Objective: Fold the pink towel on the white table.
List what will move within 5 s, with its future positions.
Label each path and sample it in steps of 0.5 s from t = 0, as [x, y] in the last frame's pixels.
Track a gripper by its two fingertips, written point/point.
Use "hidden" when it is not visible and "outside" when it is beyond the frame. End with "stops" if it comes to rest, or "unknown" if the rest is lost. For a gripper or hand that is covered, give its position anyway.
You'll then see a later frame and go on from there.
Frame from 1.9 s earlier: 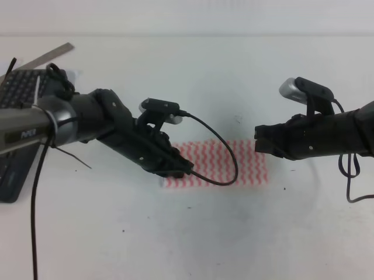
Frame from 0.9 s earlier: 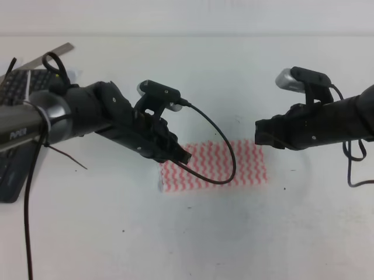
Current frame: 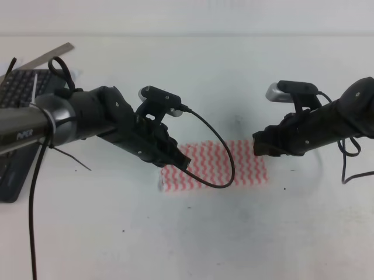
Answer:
robot's left gripper: [177, 155]/[177, 155] [177, 154]/[178, 154] [177, 155]/[177, 155] [177, 155]/[177, 155] [177, 154]/[177, 154] [177, 155]/[177, 155] [177, 153]/[177, 153] [179, 143]/[179, 143] [181, 147]/[182, 147] [180, 157]/[180, 157] [180, 159]/[180, 159]
robot's right gripper: [252, 150]/[272, 150] [252, 150]/[272, 151] [246, 149]/[264, 150] [254, 150]/[258, 150] [256, 143]/[256, 143] [256, 139]/[257, 140] [243, 137]/[263, 140] [249, 132]/[268, 135] [259, 149]/[273, 151] [246, 150]/[272, 153] [245, 156]/[272, 159]

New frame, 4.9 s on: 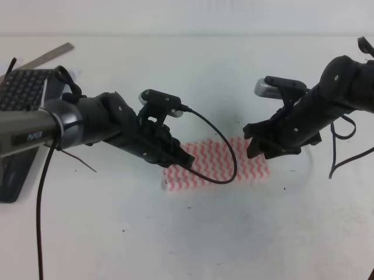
robot's right gripper: [244, 154]/[272, 157] [248, 160]/[276, 163] [244, 158]/[270, 163] [244, 164]/[266, 169] [250, 159]/[272, 162] [250, 160]/[275, 165] [244, 158]/[269, 164] [251, 160]/[262, 163] [254, 152]/[255, 152] [237, 142]/[238, 143] [232, 141]/[233, 141]

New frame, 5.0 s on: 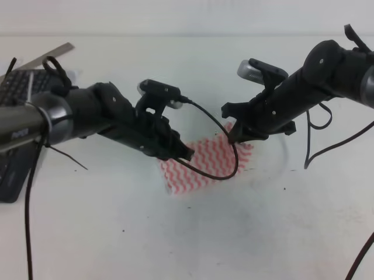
pink zigzag towel: [206, 162] [206, 162] [206, 162] [206, 162] [200, 164] [195, 165] stops
robot's left gripper: [181, 154]/[181, 154] [174, 159]/[174, 159] [166, 158]/[166, 158] [166, 160]/[166, 160] [168, 161]/[168, 161] [172, 160]/[172, 160] [173, 160]/[173, 160] [173, 156]/[173, 156] [165, 150]/[165, 150] [148, 149]/[148, 149] [137, 150]/[137, 150]
robot's right gripper: [232, 141]/[233, 141] [233, 141]/[233, 141] [233, 141]/[233, 142] [233, 142]/[233, 143] [219, 147]/[220, 147] [202, 149]/[203, 150] [196, 154]/[196, 154] [194, 158]/[195, 158] stops

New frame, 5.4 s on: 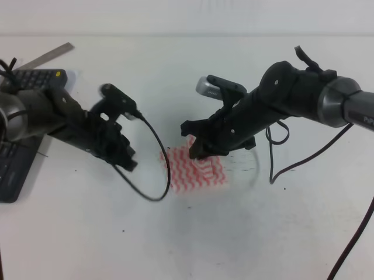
robot's left gripper: [135, 156]/[135, 156] [169, 162]/[169, 162] [170, 167]/[170, 167] [171, 166]/[171, 166] [172, 165]/[172, 165] [173, 166]/[173, 166] [174, 166]/[174, 166] [172, 161]/[172, 161] [161, 155]/[161, 155] stops
robot's right gripper: [194, 156]/[194, 156] [194, 155]/[195, 155] [193, 155]/[194, 155] [187, 157]/[187, 157] [181, 158]/[182, 159] [181, 159]/[181, 160] [179, 159]/[179, 159] [177, 158]/[178, 158] [177, 159]/[178, 159] [176, 159]/[179, 160] [168, 159]/[185, 163]

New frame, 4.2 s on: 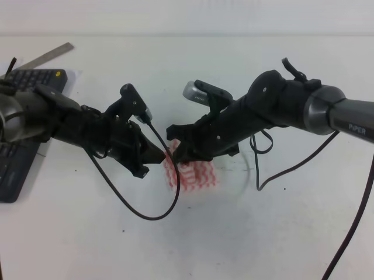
robot's left gripper: [160, 156]/[160, 156] [159, 155]/[159, 155] [158, 156]/[158, 156] [156, 154]/[156, 154] [159, 149]/[159, 149] [169, 136]/[169, 136] [183, 143]/[183, 143] [184, 150]/[184, 150] [187, 153]/[187, 153] [188, 170]/[188, 170] [187, 182]/[187, 182]
robot's right gripper: [177, 159]/[178, 159] [173, 159]/[182, 162] [168, 159]/[186, 164] [175, 173]/[185, 175] [182, 181]/[187, 182] [200, 159]/[201, 159] [209, 164]/[210, 164] [210, 173]/[210, 173] [209, 163]/[209, 163] [209, 160]/[209, 160] [211, 157]/[211, 157]

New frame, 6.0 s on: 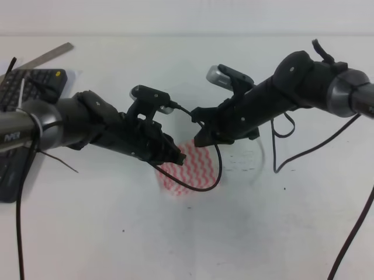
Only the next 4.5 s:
pink zigzag towel: [187, 167] [187, 167] [188, 167] [187, 168] [191, 166] [195, 165] [198, 163] stops
robot's left gripper: [176, 150]/[176, 150] [176, 149]/[176, 149] [173, 140]/[173, 140] [162, 135]/[162, 135] [162, 138]/[162, 138] [174, 144]/[174, 144] [193, 166]/[194, 166] [192, 140]/[192, 140] [161, 80]/[161, 80] [41, 111]/[42, 111]
robot's right gripper: [200, 149]/[200, 149] [201, 153]/[201, 153] [209, 155]/[210, 155] [196, 152]/[196, 152] [202, 157]/[202, 157] [208, 146]/[209, 147] [226, 129]/[227, 129] [230, 117]/[230, 117] [264, 83]/[264, 83] [343, 140]/[344, 140]

